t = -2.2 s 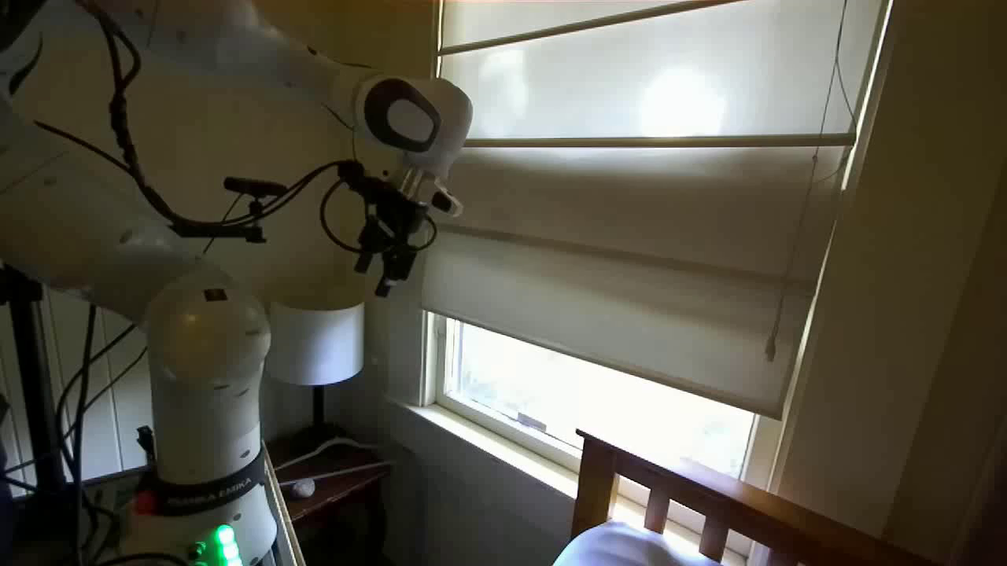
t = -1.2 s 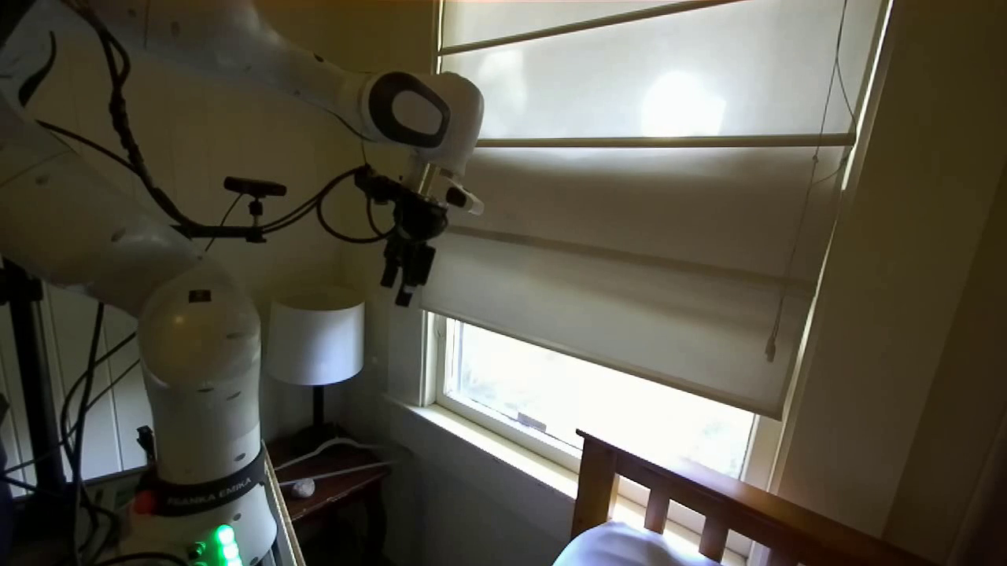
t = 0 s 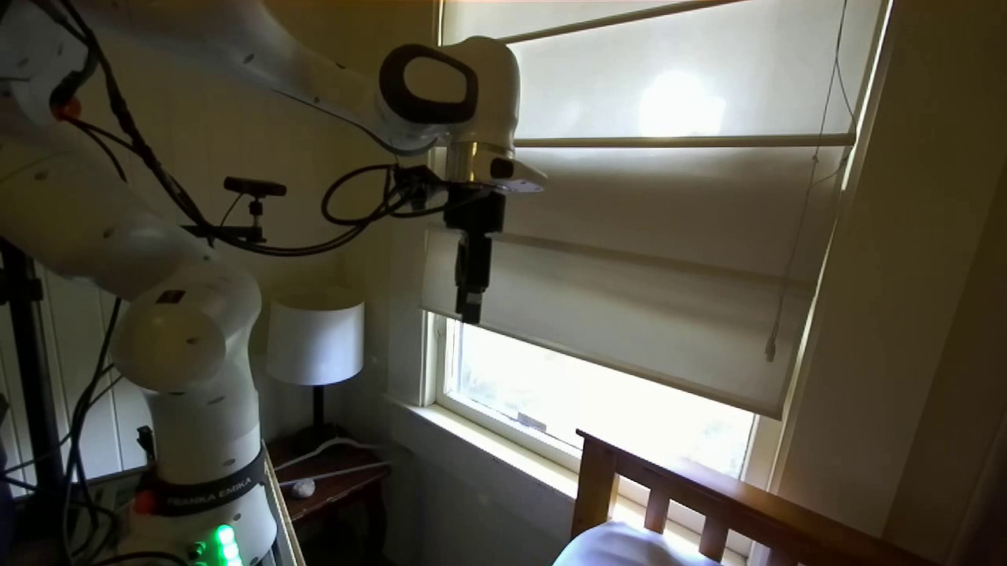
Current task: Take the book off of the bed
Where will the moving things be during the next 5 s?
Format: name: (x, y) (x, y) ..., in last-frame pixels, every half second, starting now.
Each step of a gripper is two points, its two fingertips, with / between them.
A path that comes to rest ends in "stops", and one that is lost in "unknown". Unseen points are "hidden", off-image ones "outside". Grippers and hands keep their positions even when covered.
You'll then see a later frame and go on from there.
gripper: (474, 322)/(468, 315) (559, 342)/(546, 339) (598, 422)/(587, 411) (617, 447)/(612, 434) (644, 487)/(639, 492) (704, 564)/outside outside outside outside outside outside

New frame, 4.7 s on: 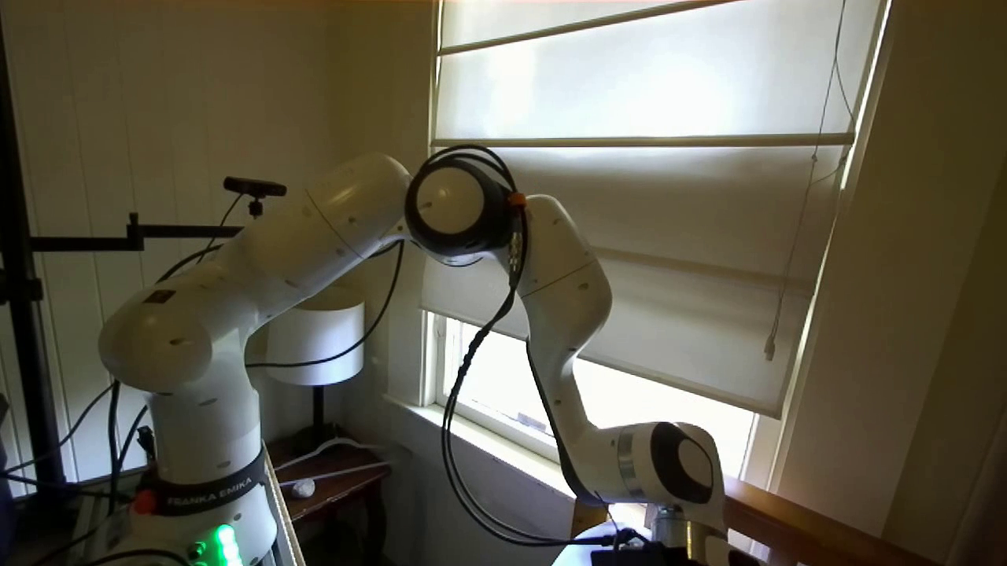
thick paperback book: hidden hidden hidden hidden hidden (721, 564) (689, 552) (667, 537) (663, 525) (656, 497) (640, 462)
gripper: outside outside outside outside outside outside (702, 534)/(683, 545) (677, 546)/(657, 555) (671, 528)/(654, 538) (659, 472)/(646, 488) (636, 450)/(628, 469)

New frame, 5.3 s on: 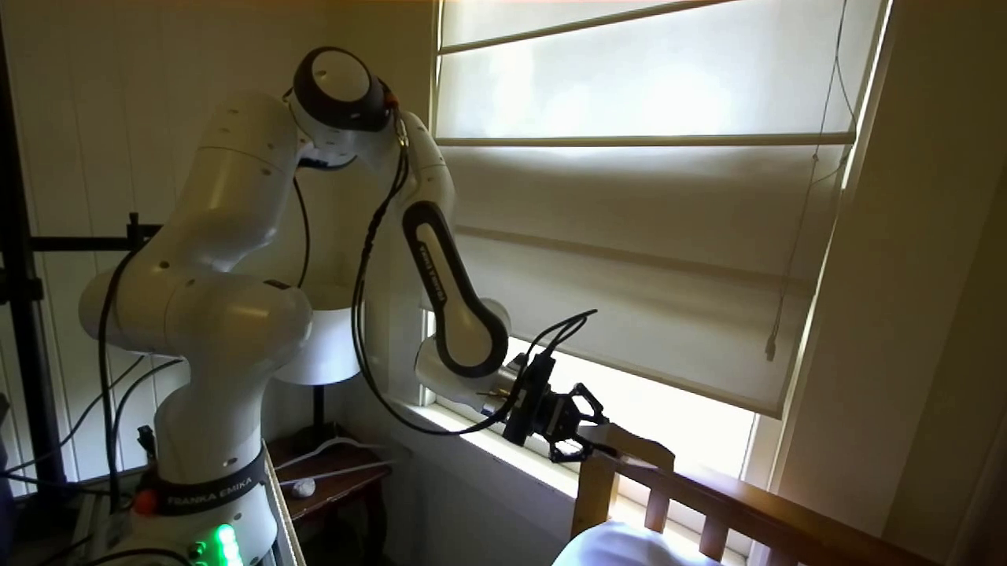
thick paperback book: (629, 451) (592, 424) (574, 393) (571, 380) (568, 368) (578, 373) (594, 384) (596, 385) (597, 379) (611, 367) (653, 357)
gripper: (619, 435)/(614, 453) (584, 414)/(578, 430) (569, 383)/(565, 399) (568, 382)/(563, 398) (561, 356)/(557, 371) (573, 361)/(568, 376) (590, 367)/(583, 383) (592, 370)/(584, 387) (592, 369)/(584, 385) (602, 346)/(594, 364) (642, 342)/(631, 362)

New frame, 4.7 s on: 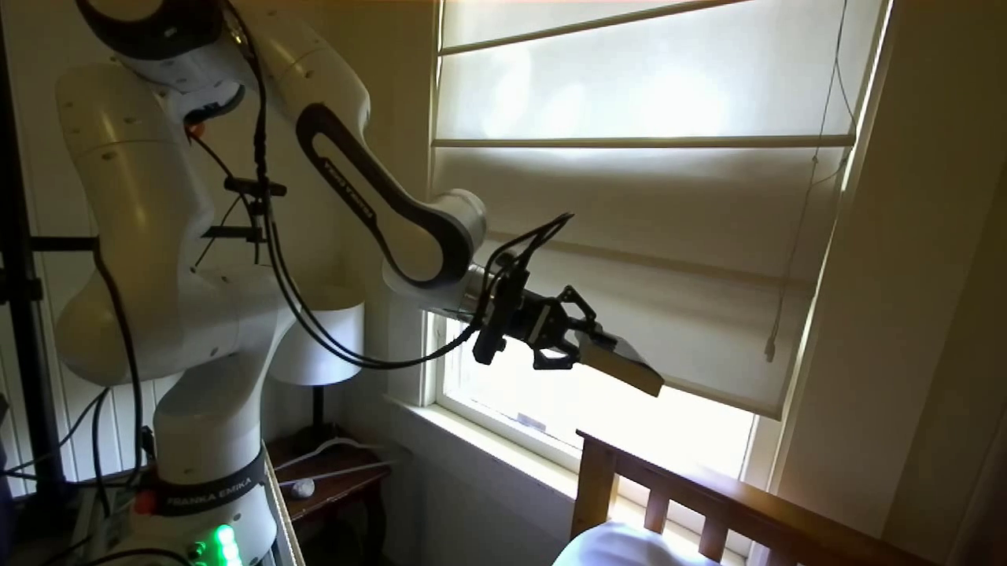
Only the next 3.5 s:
thick paperback book: (618, 362) (670, 354) (678, 344) (683, 334) (671, 350) (659, 368) (635, 468) hidden
gripper: (613, 342)/(605, 361) (659, 342)/(648, 362) (671, 317)/(664, 335) (669, 324)/(661, 341) (652, 342)/(643, 358) (649, 349)/(640, 364) (666, 394)/(658, 410) (678, 428)/(668, 447)

